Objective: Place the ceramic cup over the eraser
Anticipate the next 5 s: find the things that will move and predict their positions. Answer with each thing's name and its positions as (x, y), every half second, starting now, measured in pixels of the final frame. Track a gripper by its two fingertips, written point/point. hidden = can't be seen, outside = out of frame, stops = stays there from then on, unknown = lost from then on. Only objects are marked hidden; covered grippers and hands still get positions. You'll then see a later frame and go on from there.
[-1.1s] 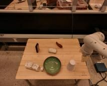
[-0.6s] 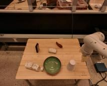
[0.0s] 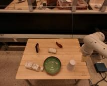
white ceramic cup: (71, 65) (71, 65) (71, 65) (71, 65) (71, 65) (71, 65) (71, 65) (71, 65) (71, 66) (70, 64) (66, 53)
robot's right gripper: (82, 61)/(79, 51) (82, 61)/(79, 51) (82, 61)/(79, 51) (79, 64)/(76, 55) (78, 65)/(75, 56) (76, 67)/(73, 57) (74, 67)/(71, 58) (73, 68)/(70, 59) (72, 66)/(70, 61) (70, 63)/(70, 62) (66, 49)/(66, 49)

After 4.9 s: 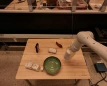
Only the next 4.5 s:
white ceramic cup: (68, 55) (58, 45) (52, 42) (47, 41) (42, 40) (39, 40) (38, 41) (37, 43) (37, 46) (37, 49)
robot's right gripper: (68, 53)/(68, 52) (58, 42)/(58, 41) (54, 41)/(54, 40) (54, 41)/(54, 40) (43, 39)/(42, 38) (39, 38)/(39, 38) (38, 39)/(37, 39) (37, 41)/(37, 41) (39, 46)/(35, 41) (40, 50)/(33, 43)

